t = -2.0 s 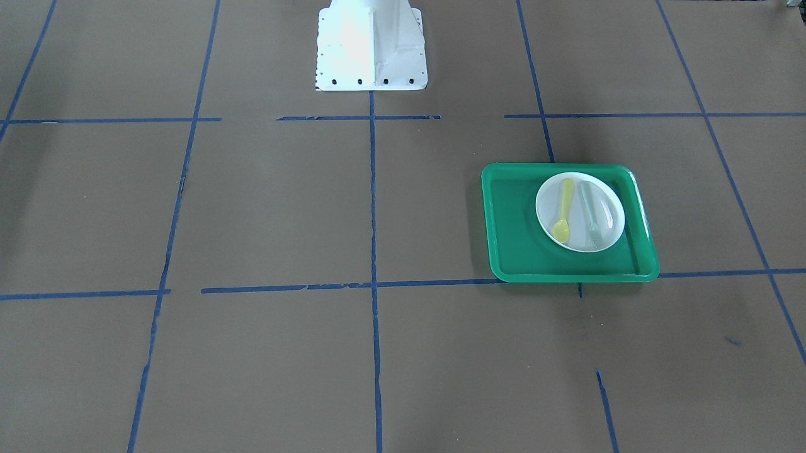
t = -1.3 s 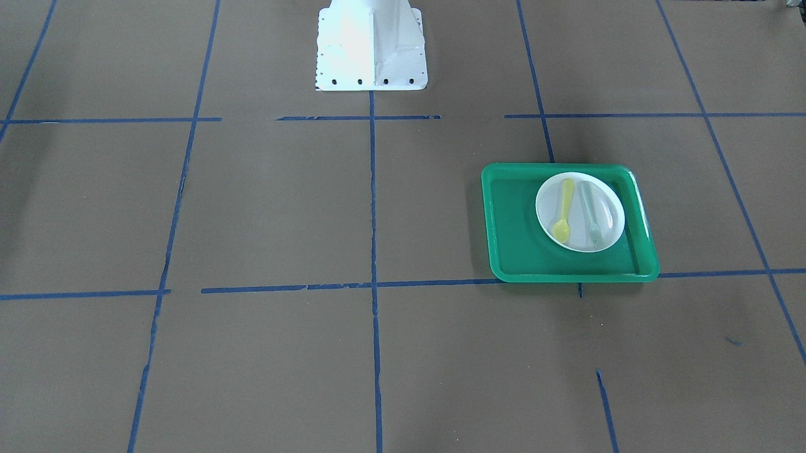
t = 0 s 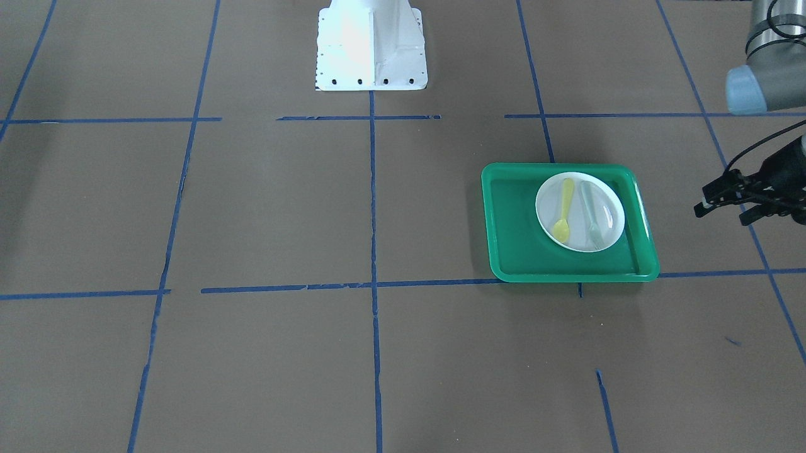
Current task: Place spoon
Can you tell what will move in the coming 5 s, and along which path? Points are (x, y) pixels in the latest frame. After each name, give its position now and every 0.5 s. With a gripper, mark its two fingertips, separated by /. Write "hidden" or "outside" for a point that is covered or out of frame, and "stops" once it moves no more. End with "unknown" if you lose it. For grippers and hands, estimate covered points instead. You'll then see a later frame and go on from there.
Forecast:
robot's left gripper: (742, 222)/(699, 214) (640, 233)/(599, 225) (600, 229)/(563, 220) (586, 223)/(553, 215) (581, 221)/(553, 214) (579, 220)/(552, 213) (576, 219)/(552, 213) (572, 216)/(549, 210) (564, 213)/(556, 211) (566, 212)/(559, 210) (561, 202)/(554, 201)

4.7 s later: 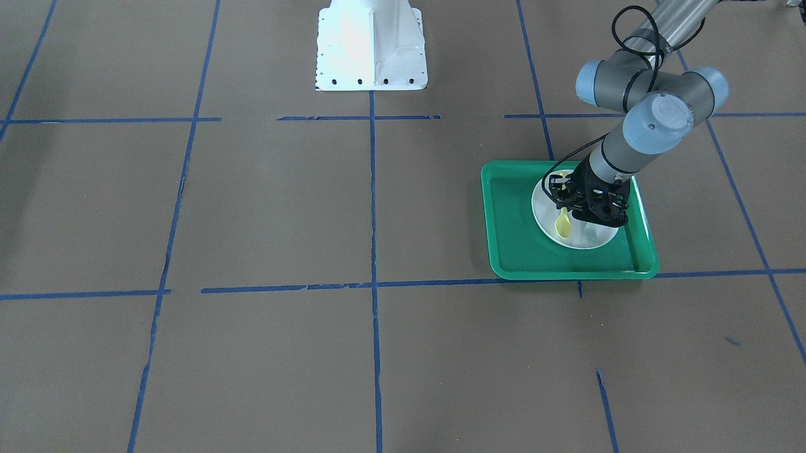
yellow plastic spoon: (563, 208) (548, 211) (532, 214) (518, 216) (515, 216) stops
robot's left gripper: (565, 209)/(558, 207) (552, 203)/(545, 203) (527, 212)/(520, 212) (519, 216)/(512, 216) (514, 214)/(508, 214) (512, 215)/(506, 215) (524, 216)/(496, 215) (553, 226)/(521, 226) (675, 244)/(633, 243) outside outside

